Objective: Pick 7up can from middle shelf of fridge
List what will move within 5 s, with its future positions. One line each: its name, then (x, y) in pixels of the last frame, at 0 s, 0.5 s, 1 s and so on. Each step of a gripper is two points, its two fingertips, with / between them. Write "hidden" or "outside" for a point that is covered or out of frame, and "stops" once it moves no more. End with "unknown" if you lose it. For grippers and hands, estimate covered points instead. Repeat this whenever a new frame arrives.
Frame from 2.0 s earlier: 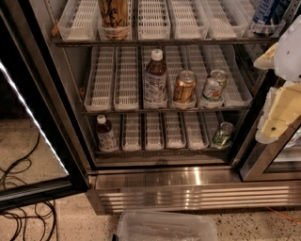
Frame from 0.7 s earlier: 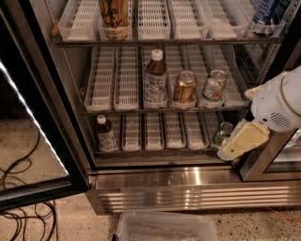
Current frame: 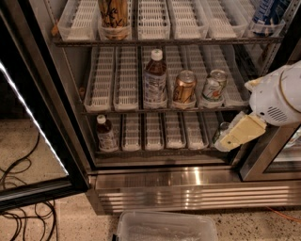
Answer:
robot gripper with yellow fingers: (218, 148)/(245, 85) (209, 143)/(245, 86) (199, 135)/(245, 84) (193, 126)/(245, 77) (192, 124)/(246, 78) (191, 120)/(248, 81) (190, 118)/(252, 84) (188, 115)/(250, 84) (186, 112)/(248, 84) (190, 104)/(251, 82) (193, 98)/(251, 81)

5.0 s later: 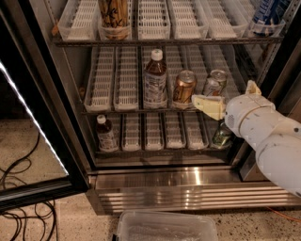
robot gripper with yellow fingers: (193, 98)/(251, 81) (191, 98)/(247, 83) (192, 94)/(239, 82) (195, 89)/(234, 80) (199, 88)/(235, 82) (201, 88)/(235, 83) (198, 87)/(232, 81) (199, 83)/(231, 78) (201, 82)/(230, 77) (201, 82)/(229, 78) (200, 82)/(228, 78)

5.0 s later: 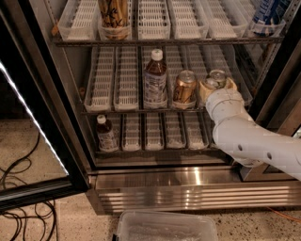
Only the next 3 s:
white and green 7up can: (214, 86) (217, 83) (220, 76) (232, 80) (234, 84) (231, 89) (221, 90)
robot gripper with yellow fingers: (200, 82)/(228, 78) (203, 79)/(232, 75) (206, 70)/(237, 69) (221, 70)/(247, 71) (223, 74)/(248, 74) (219, 80)/(245, 78) (208, 82)/(236, 78)

